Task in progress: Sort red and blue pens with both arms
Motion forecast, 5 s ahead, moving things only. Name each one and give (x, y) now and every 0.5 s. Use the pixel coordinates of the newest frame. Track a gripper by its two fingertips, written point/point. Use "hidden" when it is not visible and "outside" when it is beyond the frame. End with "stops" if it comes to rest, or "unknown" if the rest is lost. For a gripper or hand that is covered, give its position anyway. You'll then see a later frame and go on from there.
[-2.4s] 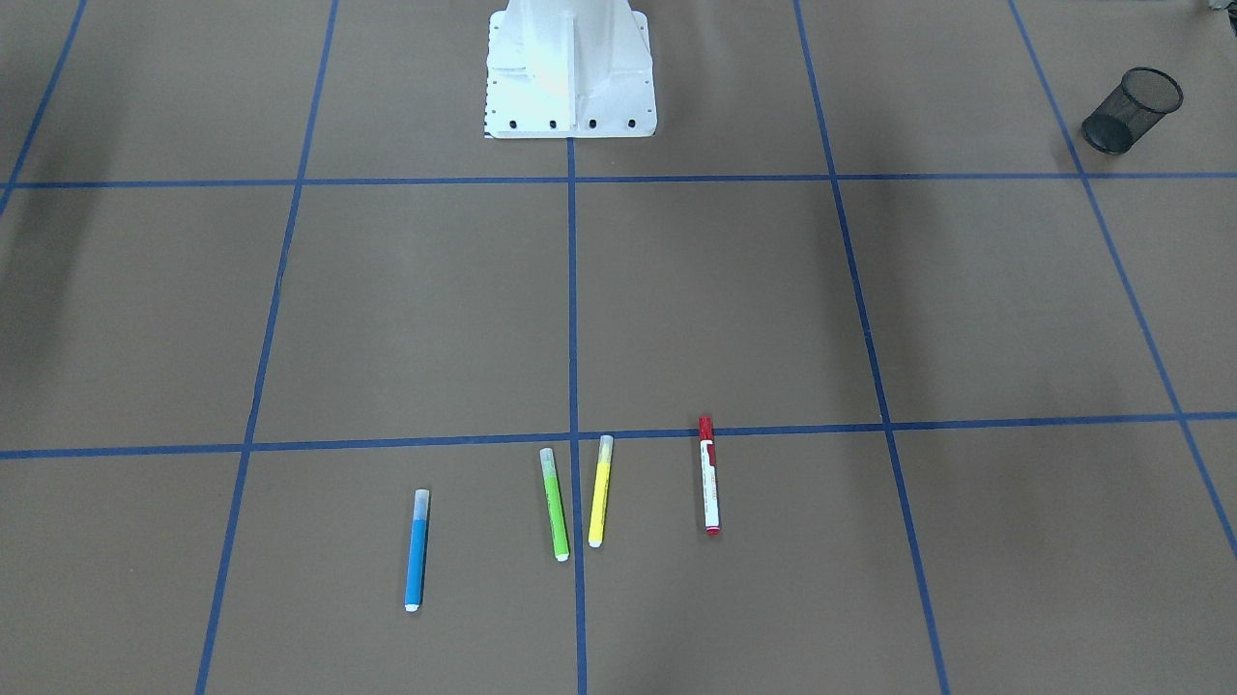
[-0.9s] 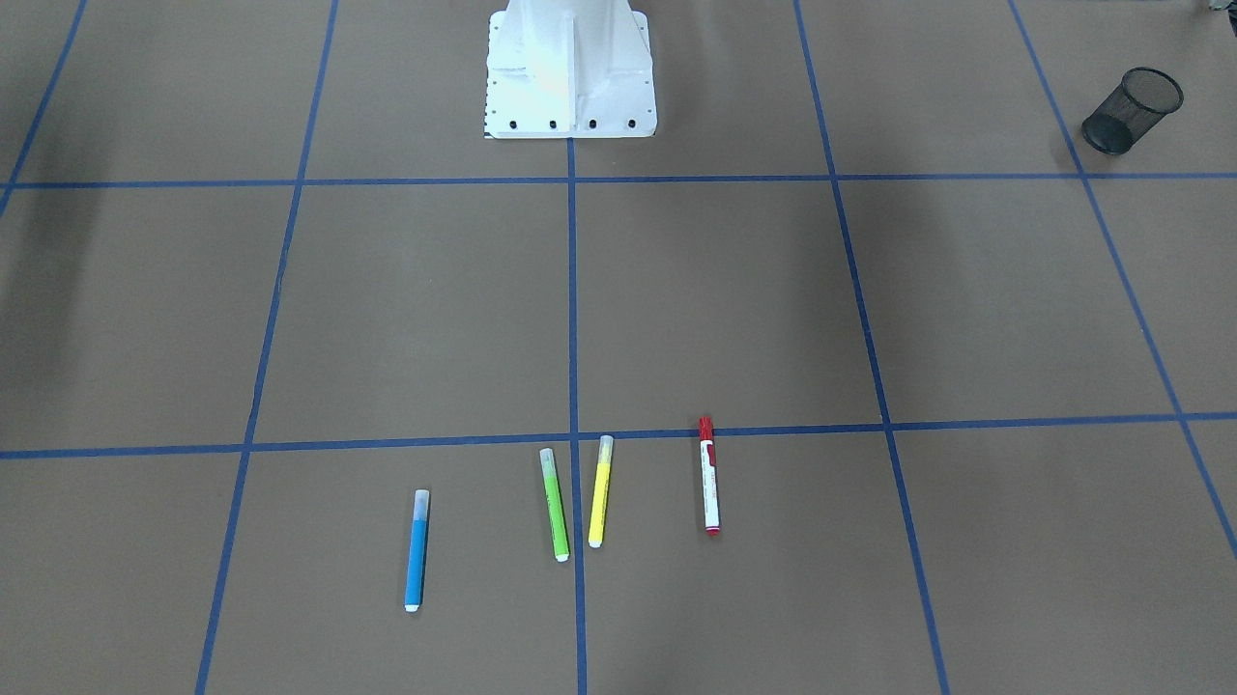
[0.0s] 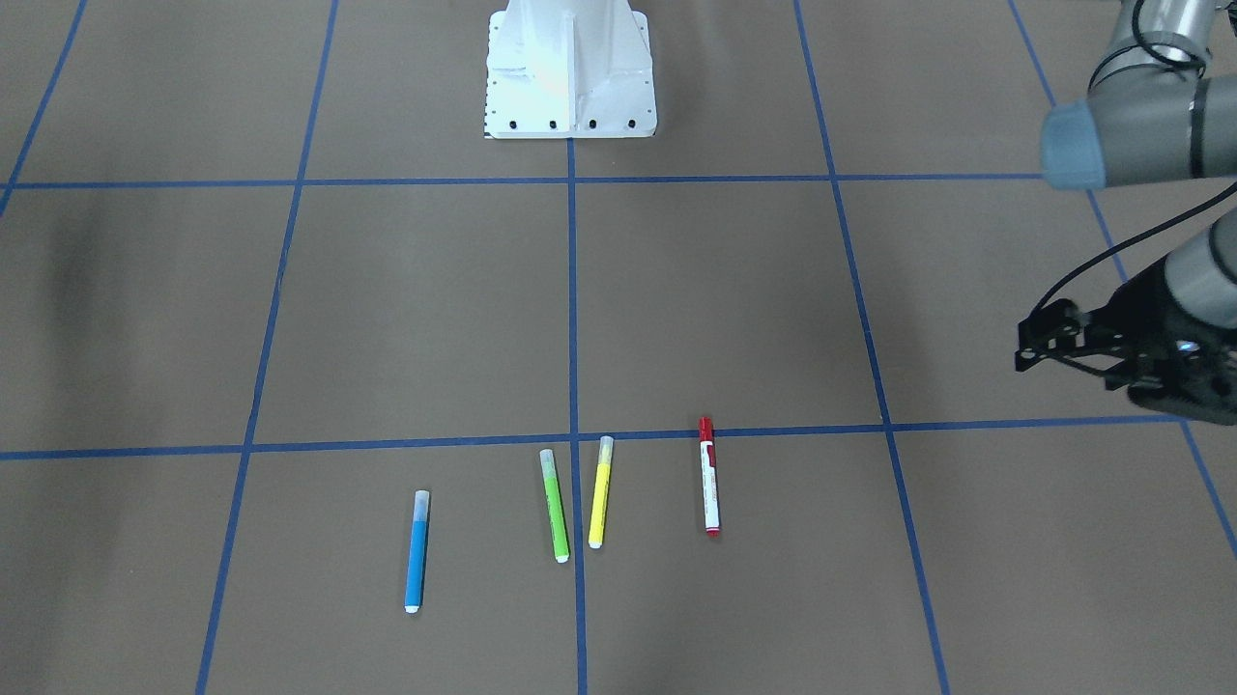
red and white pen: (709, 475) (709, 475) (709, 475) (709, 475) (709, 475) (710, 475) (711, 475) (738, 482) (773, 491) (868, 519) (918, 526)
robot's left gripper: (1046, 397)/(965, 378) (855, 442)/(778, 432) (769, 461)/(696, 458) (729, 443)/(668, 443) (722, 447)/(675, 446) (722, 450)/(685, 450) (720, 450)/(692, 450) (711, 450)/(699, 451) (761, 458)/(749, 459) (852, 486)/(840, 488) (932, 494)/(920, 497)
robot's right gripper: outside (133, 368)/(53, 379) (231, 398)/(153, 403) (257, 408)/(178, 414) (267, 408)/(189, 413) (277, 406)/(199, 410) (278, 405)/(200, 410) (281, 405)/(203, 410) (291, 433)/(210, 437) (354, 469)/(269, 473) (416, 504)/(336, 507)

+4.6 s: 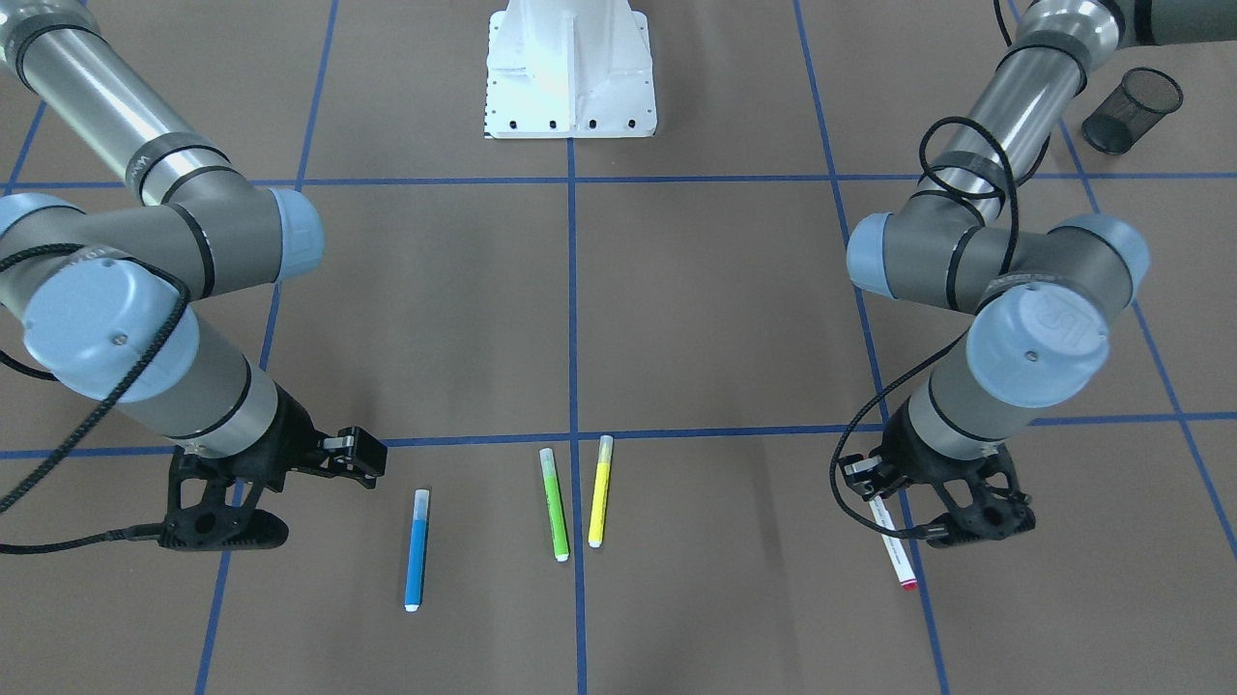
red and white pen: (887, 525) (925, 526) (960, 526) (969, 519) (977, 511) (983, 502) (989, 492) (1016, 474) (1109, 429) (1169, 400) hidden
blue pen: (416, 550) (416, 550) (416, 550) (416, 550) (416, 550) (416, 550) (417, 550) (401, 556) (331, 581) (224, 597) (97, 597)
robot's left gripper: (869, 490)/(857, 492) (938, 494)/(925, 496) (944, 493)/(932, 495) (956, 493)/(944, 495) (964, 473)/(952, 476) (971, 461)/(959, 463) (975, 454)/(963, 456) (983, 451)/(972, 453) (1044, 418)/(1032, 420) (1219, 347)/(1206, 349) outside
robot's right gripper: (368, 479)/(283, 483) (426, 506)/(347, 509) (438, 505)/(370, 509) (438, 505)/(383, 509) (440, 502)/(390, 506) (437, 502)/(396, 505) (427, 503)/(410, 504) (425, 507)/(412, 508) (389, 531)/(375, 532) (240, 539)/(224, 541) (45, 532)/(26, 537)

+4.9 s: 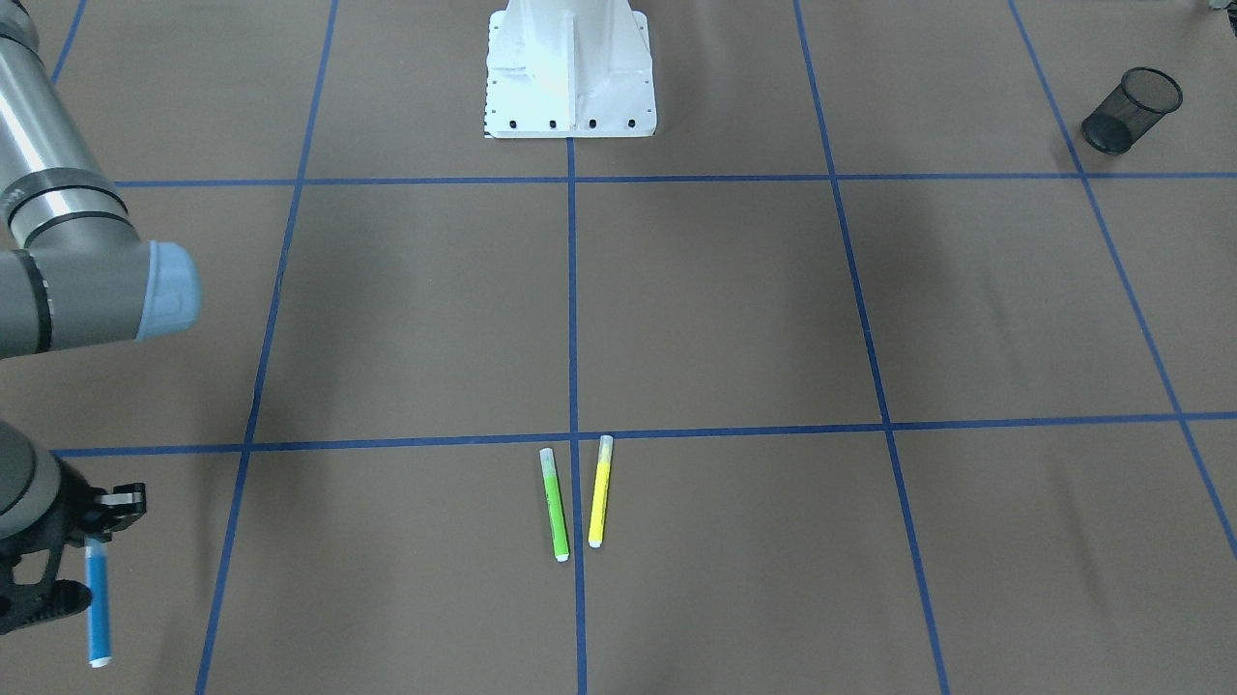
red and white pen: hidden hidden hidden hidden hidden (1200, 62) (1187, 61) (1172, 60) (1142, 88) (1136, 99) (1133, 108)
robot's left gripper: outside outside outside outside/(1234, 97) (1190, 65)/(1188, 70) (1169, 43)/(1169, 49) (1155, 42)/(1157, 48) (1149, 48)/(1152, 55) (1145, 43)/(1157, 67) (1162, 43)/(1184, 82) (1235, 93)/outside
robot's right gripper: (106, 534)/(88, 538) outside outside outside outside outside outside outside outside outside outside

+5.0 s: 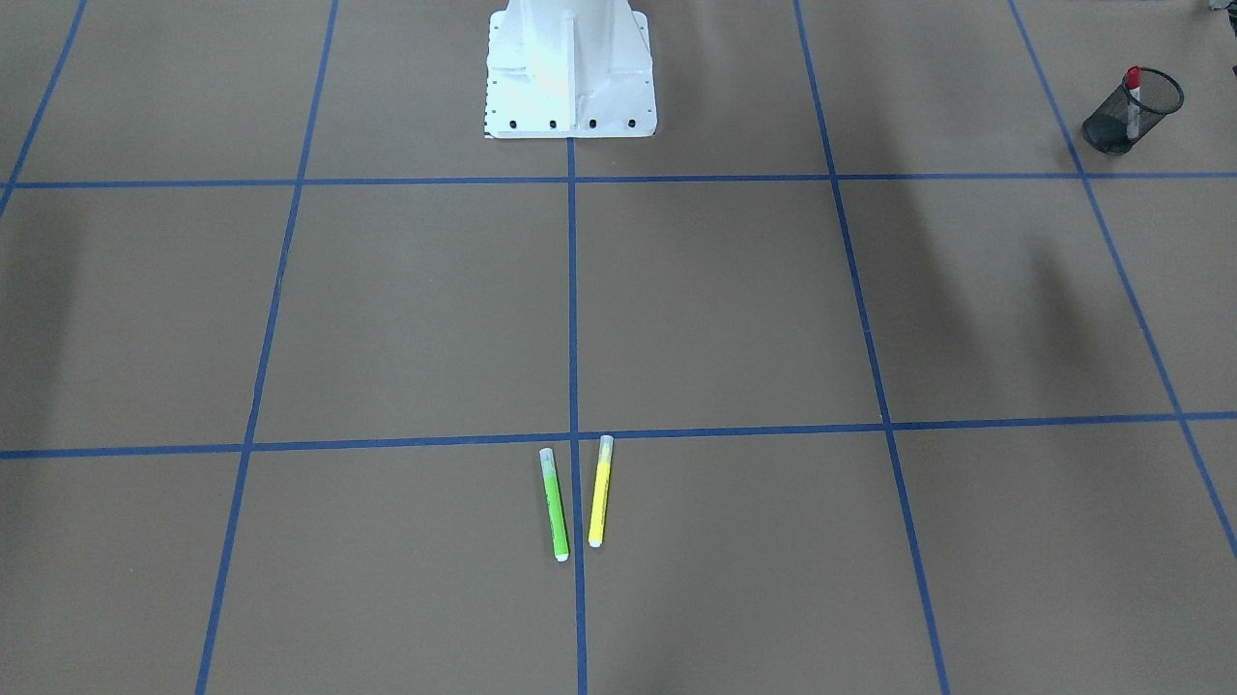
robot's left gripper: (1235, 93)/outside outside outside outside outside outside outside outside outside outside outside

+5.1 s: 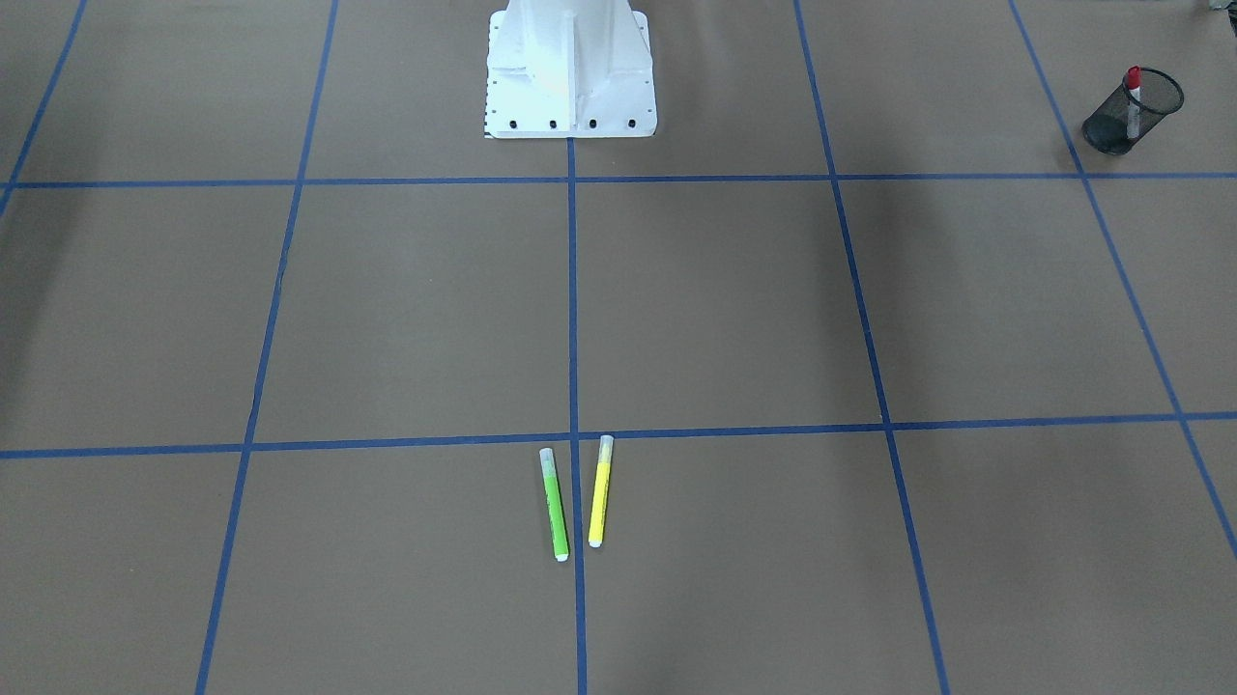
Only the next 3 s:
robot's left gripper: outside outside stops

